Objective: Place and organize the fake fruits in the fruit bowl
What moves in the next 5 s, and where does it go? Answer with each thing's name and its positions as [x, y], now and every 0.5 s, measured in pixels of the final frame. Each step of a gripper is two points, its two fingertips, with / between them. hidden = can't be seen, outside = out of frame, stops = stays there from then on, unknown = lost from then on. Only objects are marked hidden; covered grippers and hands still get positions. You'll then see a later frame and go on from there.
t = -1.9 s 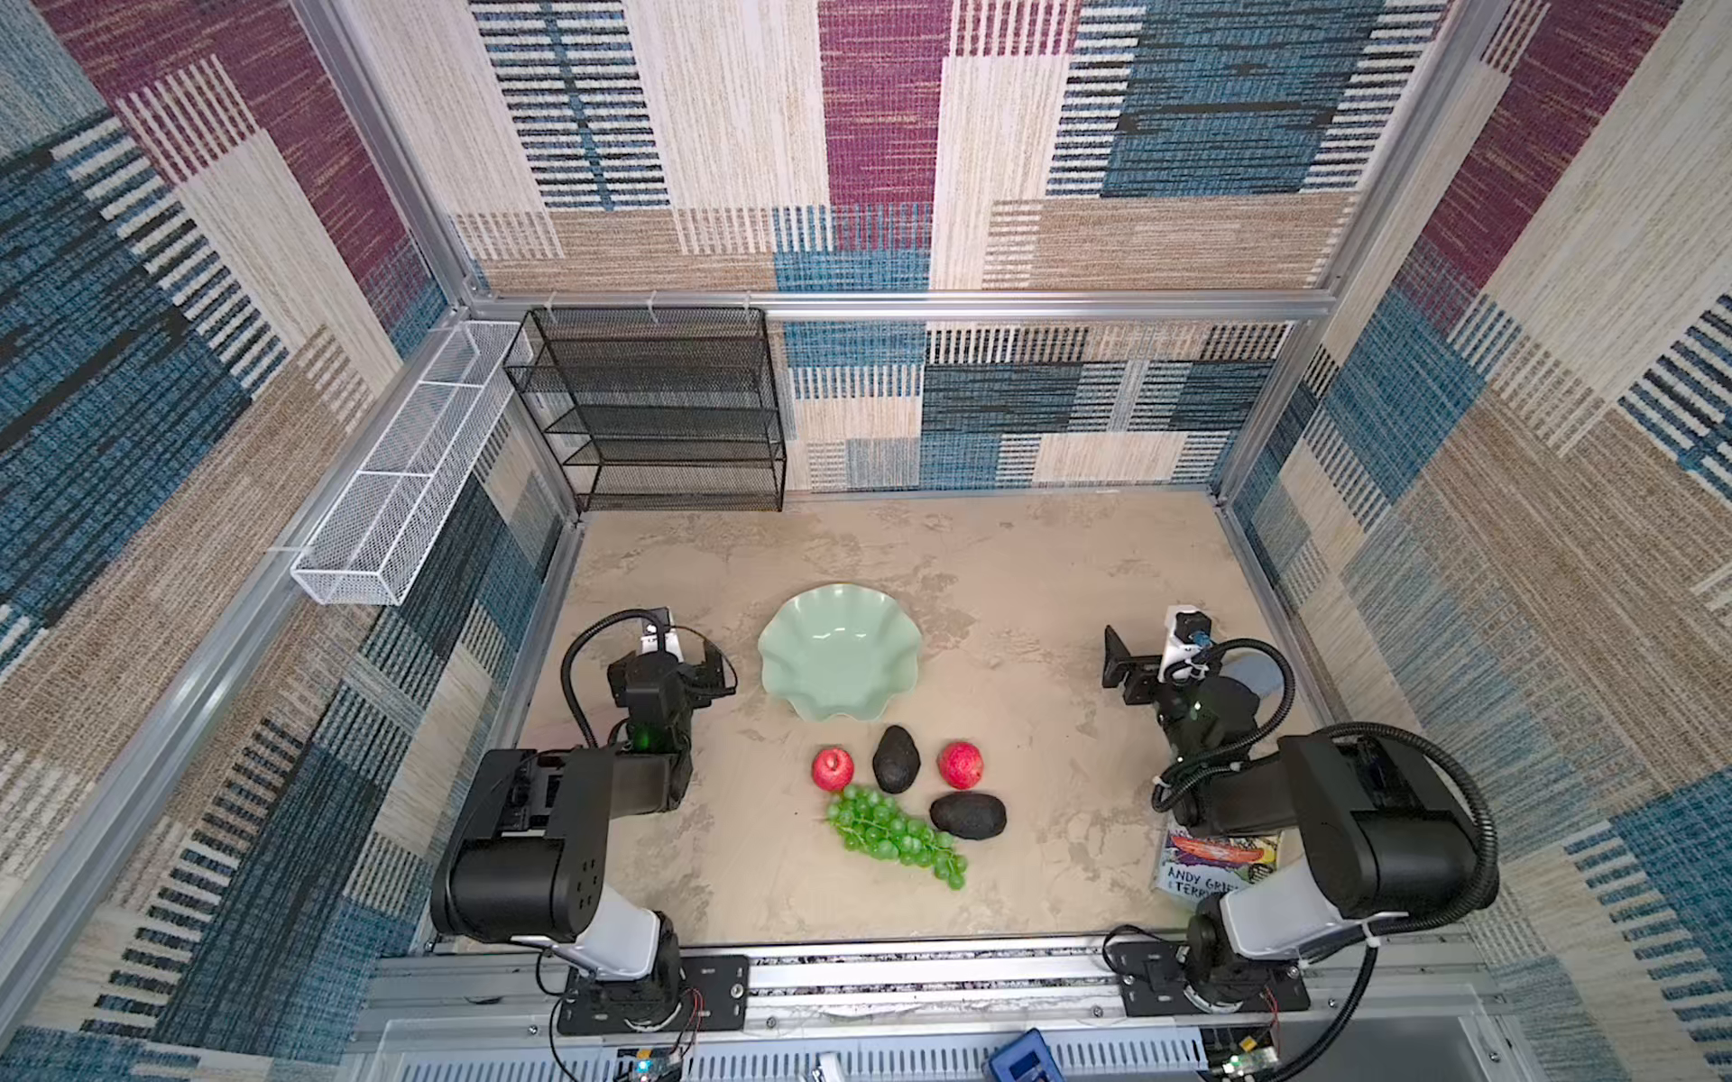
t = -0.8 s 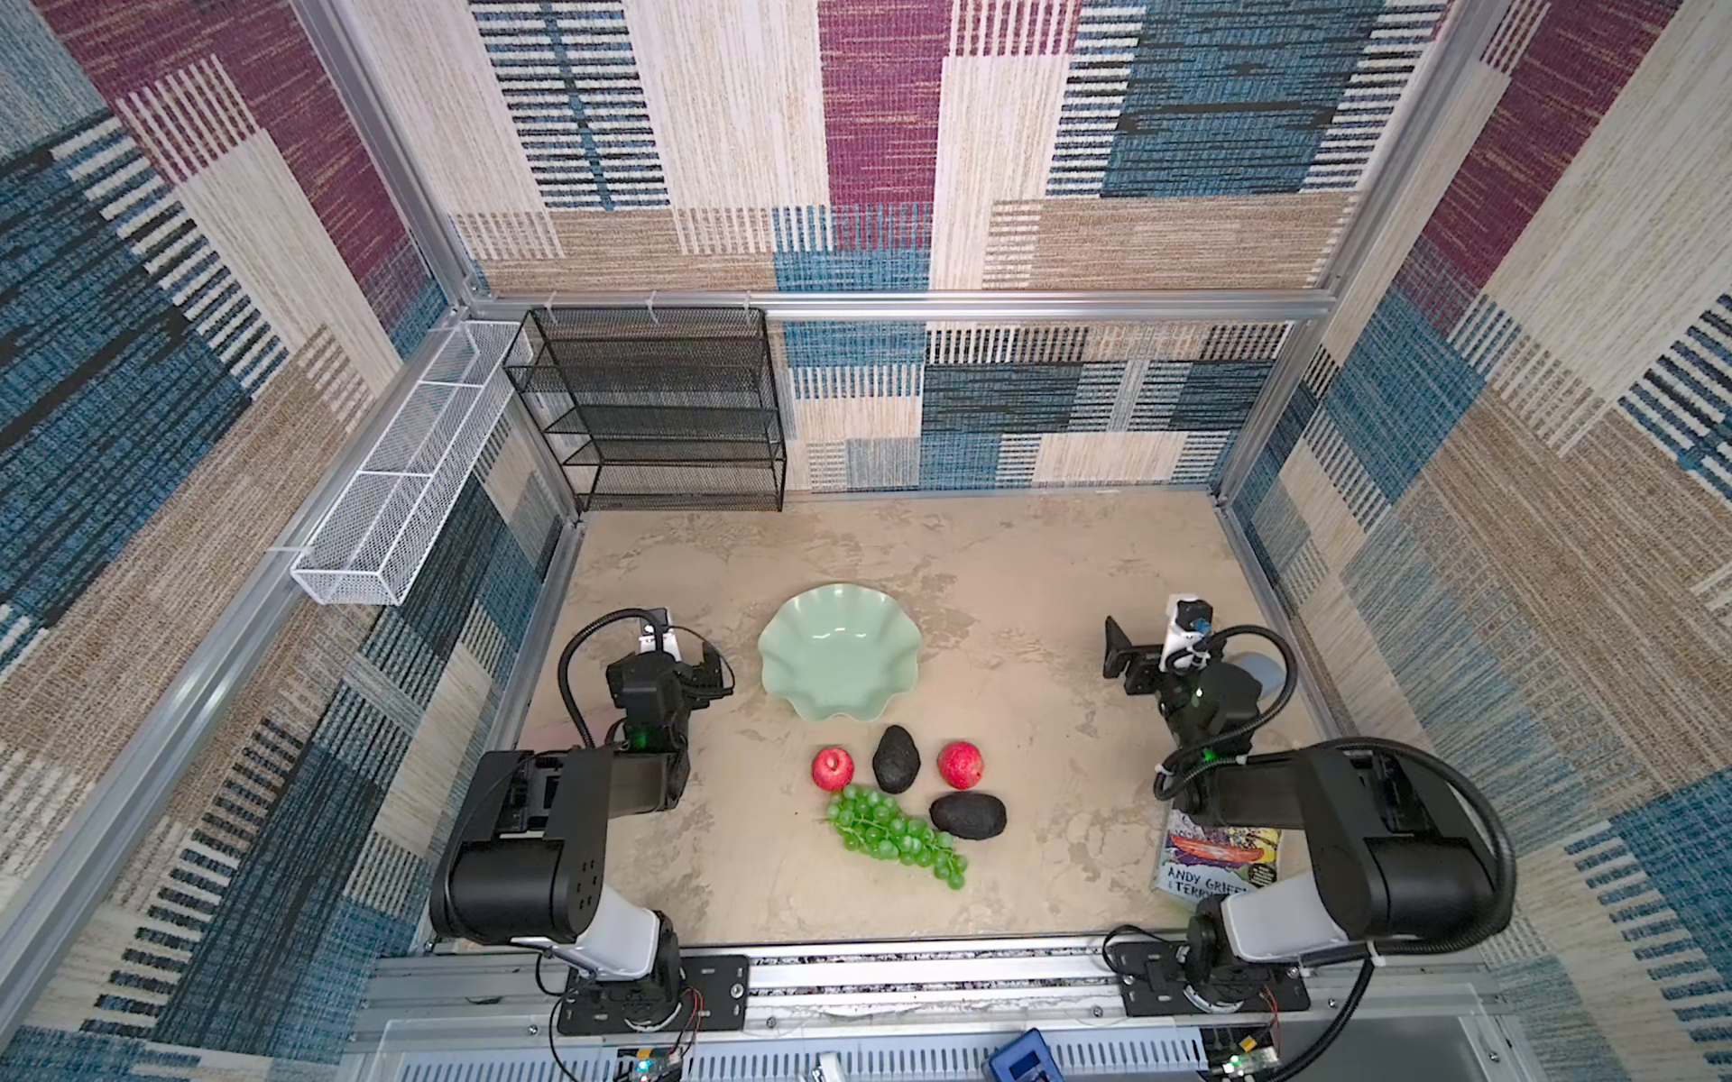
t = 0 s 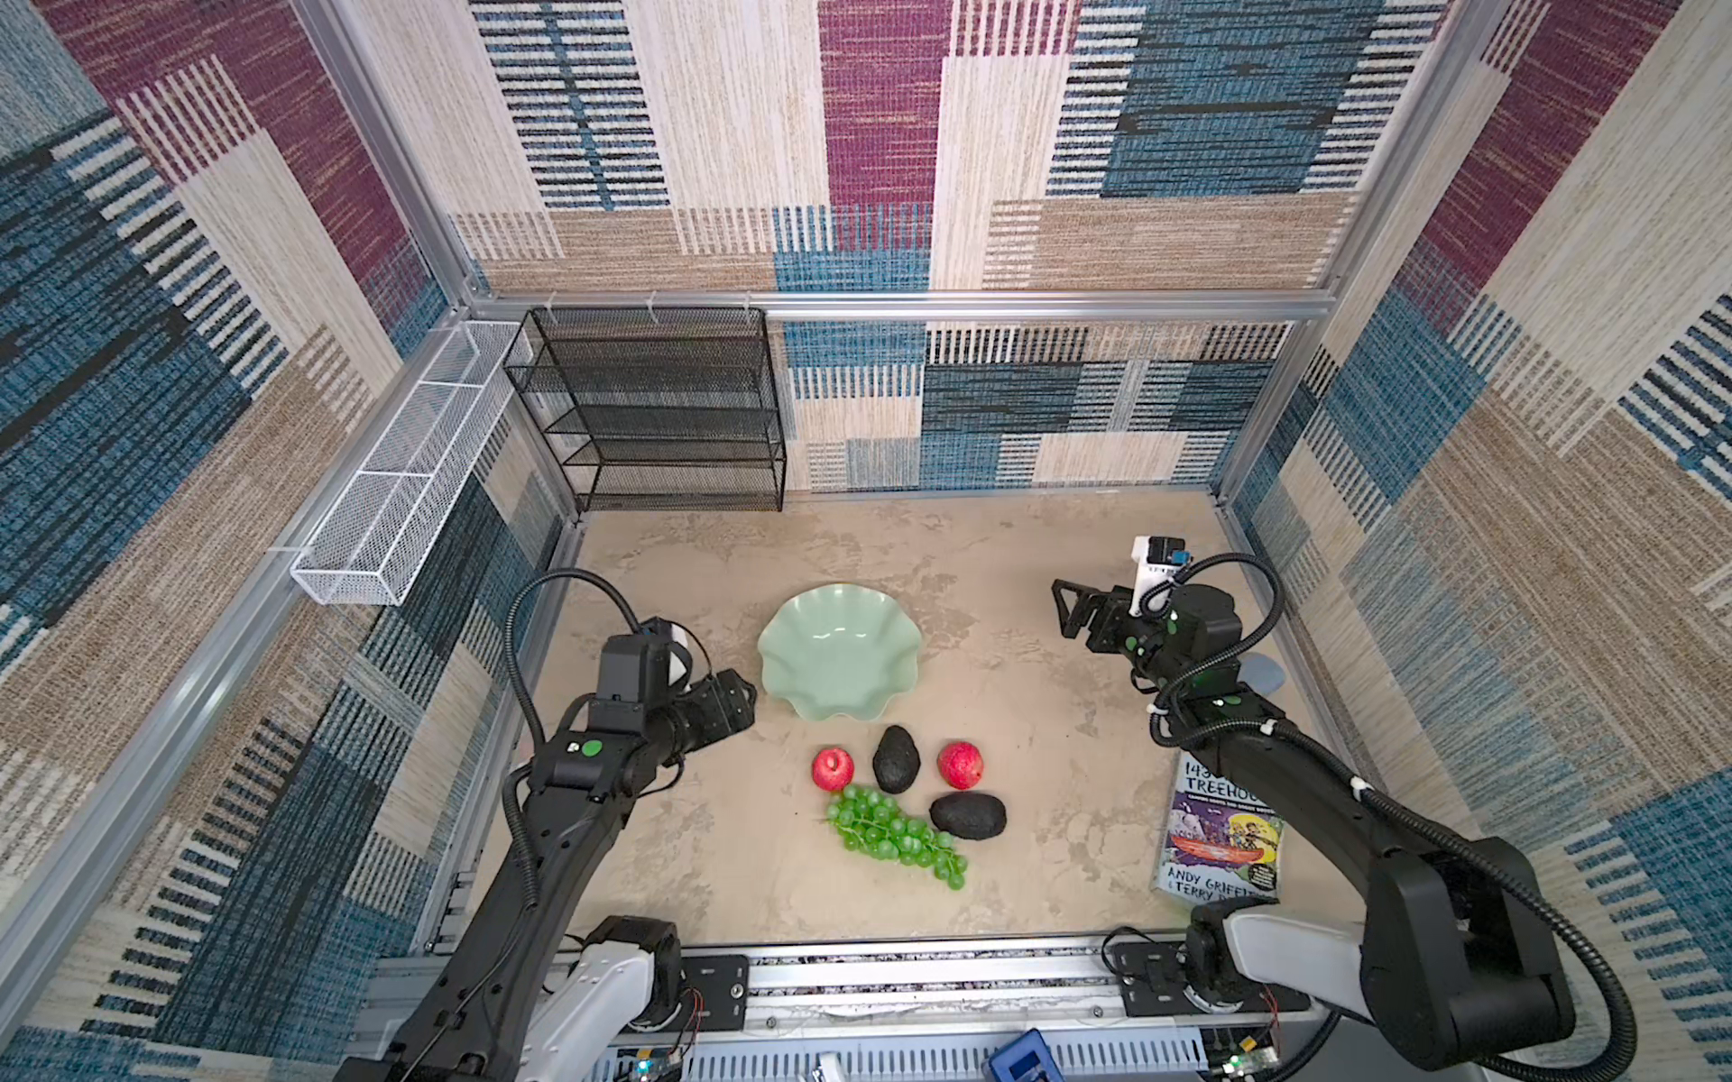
red apple: [831, 768] [831, 768] [831, 768] [831, 768] hidden hidden [842, 641] stops
robot's left gripper: [701, 715]/[756, 692] [769, 776]/[830, 765] [802, 765]/[860, 759] [810, 767]/[848, 763] [772, 745]/[809, 741] [799, 632]/[834, 631] [829, 634]/[862, 635] [826, 642]/[870, 642] [796, 610]/[846, 602] [723, 617]/[786, 602] [704, 635]/[765, 615]
robot's right gripper: [1055, 584]/[1111, 590] [1055, 614]/[1113, 621] [1060, 623]/[1118, 629] [1058, 627]/[1116, 633] [1055, 632]/[1111, 638] [1056, 634]/[1113, 639] [1057, 639]/[1115, 644] [1054, 645]/[1112, 651] [989, 721]/[1042, 709] [956, 823]/[1012, 796] [950, 816]/[998, 796]

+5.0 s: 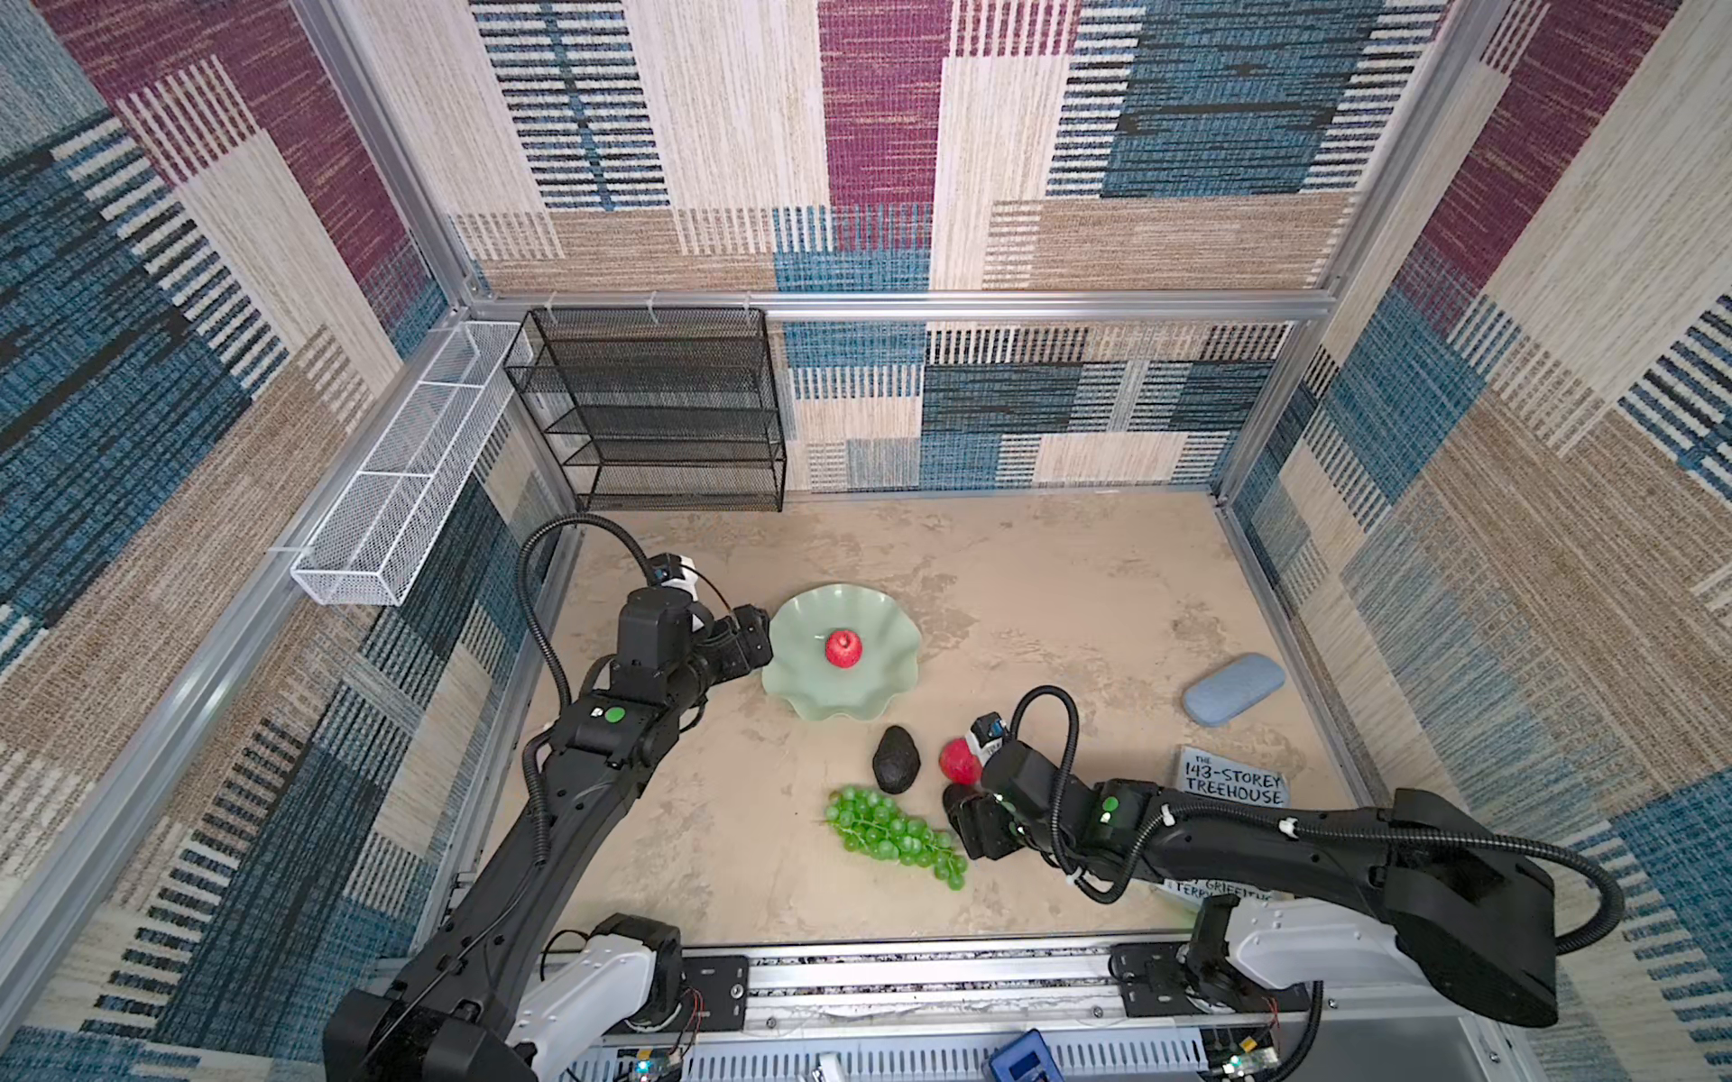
dark avocado: [971, 814] [1001, 814] [944, 722] [862, 685] [815, 668] [820, 682] stops
robot's left gripper: [705, 635]/[766, 615] [698, 642]/[757, 620] [684, 653]/[743, 628] [652, 693]/[713, 665] [650, 717]/[710, 688] [655, 717]/[715, 690] [729, 714]/[781, 699] [832, 746]/[890, 752] [872, 746]/[929, 758] [876, 750]/[923, 761] [890, 727]/[929, 737]
robot's right gripper: [950, 818]/[999, 796] [979, 816]/[1012, 804] [920, 722]/[954, 708] [800, 653]/[829, 634] [792, 673]/[822, 651] [791, 660]/[831, 632] [925, 621]/[986, 607] [990, 609]/[1049, 607] [1008, 626]/[1066, 624] stops

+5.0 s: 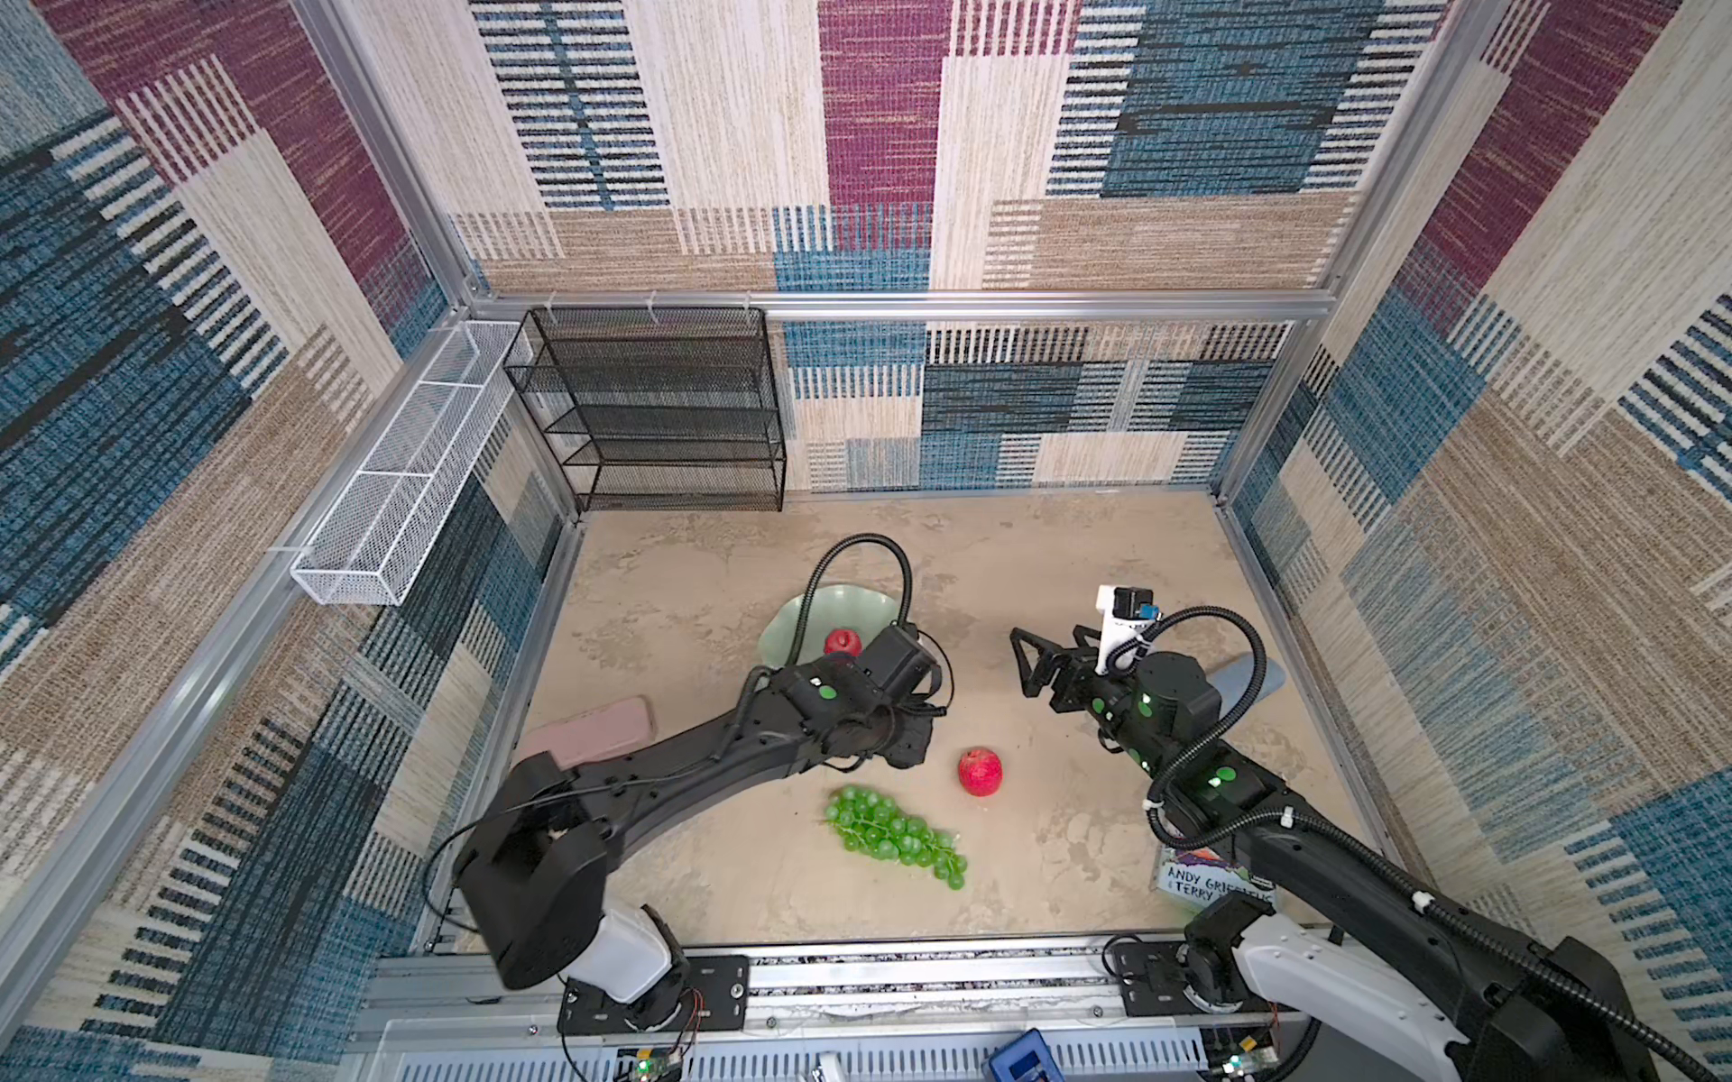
red apple: [842, 646] [842, 646] [842, 646] [861, 648] [873, 662] stops
red apple: [980, 771] [980, 771] [980, 771] [980, 771] [980, 771] [973, 770] [962, 769] hidden [969, 757] [920, 676] [882, 631]
dark avocado: [901, 738] hidden [815, 625] [825, 636] stops
robot's left gripper: [888, 722]/[927, 732] [786, 639]/[826, 639] [793, 617]/[830, 616] [793, 626]/[835, 626] [773, 595]/[825, 592] [697, 627]/[764, 616] [674, 658]/[743, 643] [669, 666]/[737, 649] [670, 669]/[738, 652] [668, 675]/[736, 657] [685, 702]/[748, 681]
robot's right gripper: [1015, 632]/[1074, 630] [1009, 633]/[1068, 630] [1008, 634]/[1067, 630] [1005, 632]/[1063, 628] [969, 699]/[1027, 689] [954, 772]/[1010, 761] [956, 753]/[987, 748] [927, 733]/[982, 718] [953, 769]/[989, 759] [910, 677]/[943, 667] [858, 622]/[887, 611]

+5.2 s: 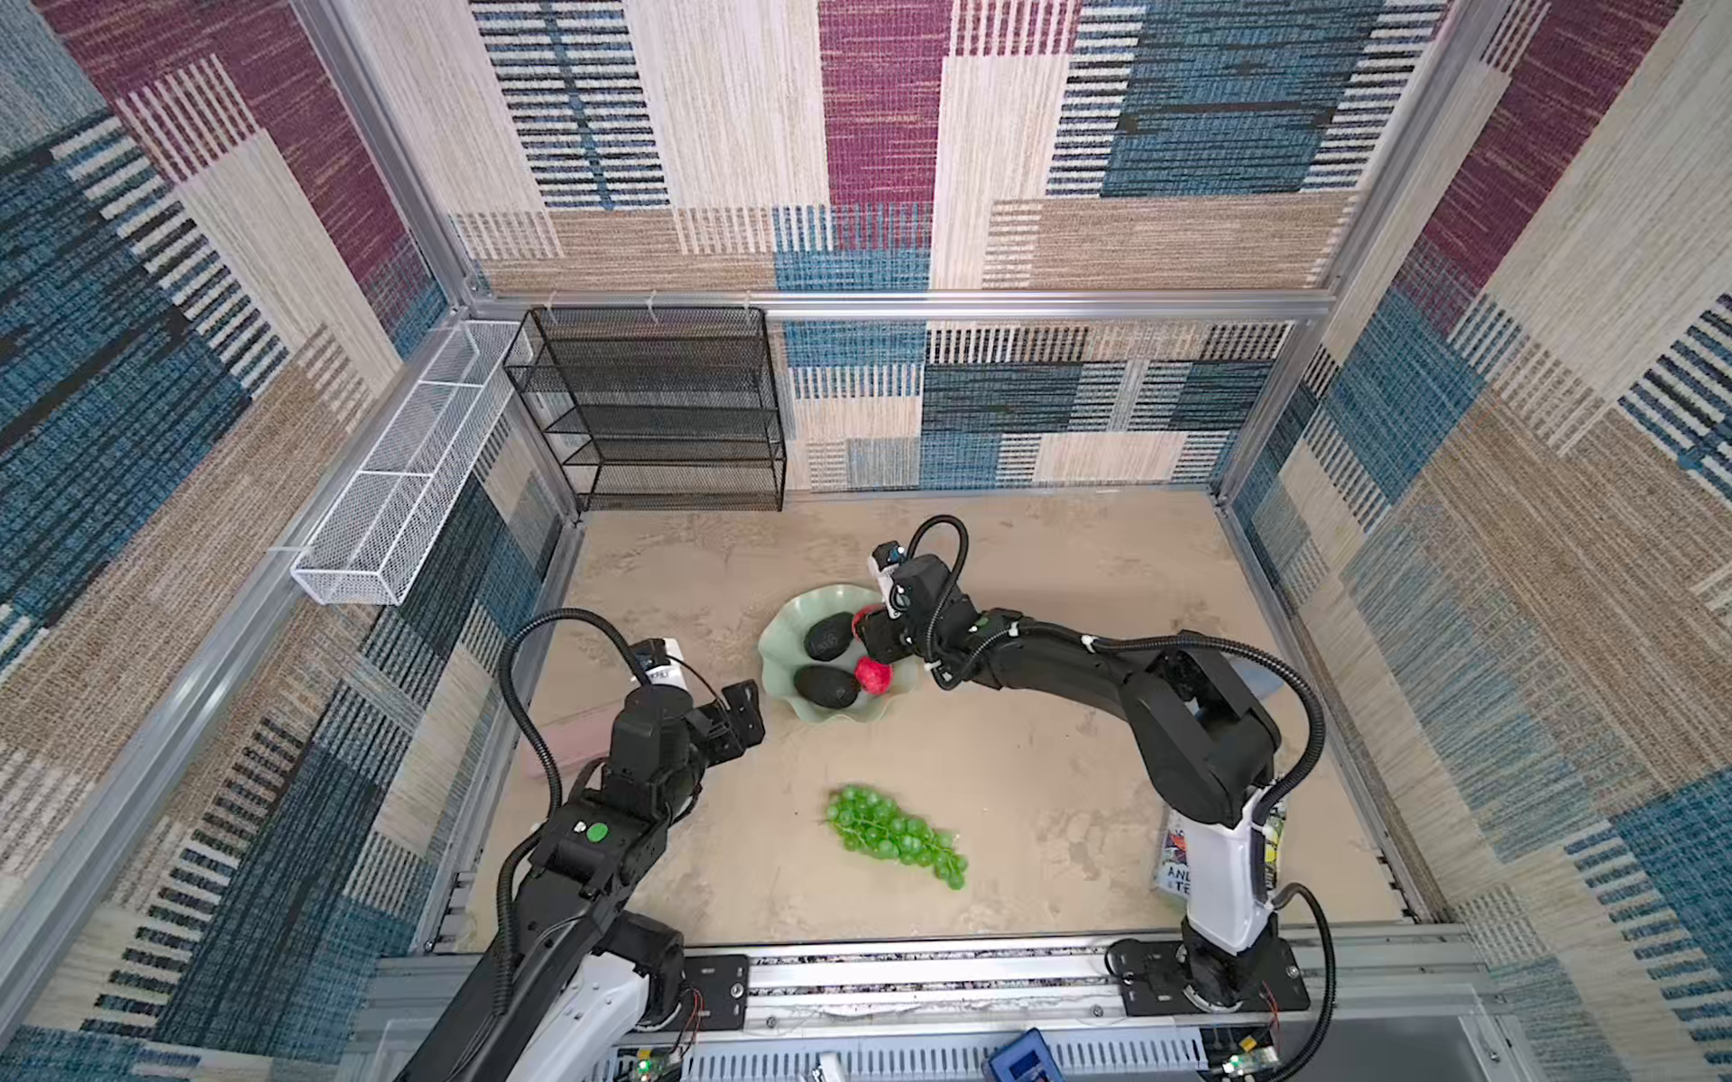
green grape bunch: [893, 833] [893, 833] [893, 833] [893, 832] [892, 795] [885, 726] [846, 648] stops
robot's left gripper: [693, 707]/[754, 685] [691, 706]/[752, 684] [682, 696]/[745, 676] [674, 696]/[739, 676] [670, 700]/[735, 680] [665, 699]/[730, 678] [662, 700]/[728, 678] [657, 708]/[724, 686] [651, 717]/[719, 693] [654, 705]/[728, 693] [621, 683]/[690, 668]
robot's right gripper: [857, 627]/[889, 615] [863, 626]/[909, 607] [888, 809]/[918, 748] [861, 853]/[890, 795] [875, 827]/[891, 804] [873, 711]/[893, 693] [827, 642]/[846, 626] [810, 658]/[853, 619] [880, 646]/[927, 603] [1118, 640]/[1197, 647] [1140, 637]/[1215, 650]

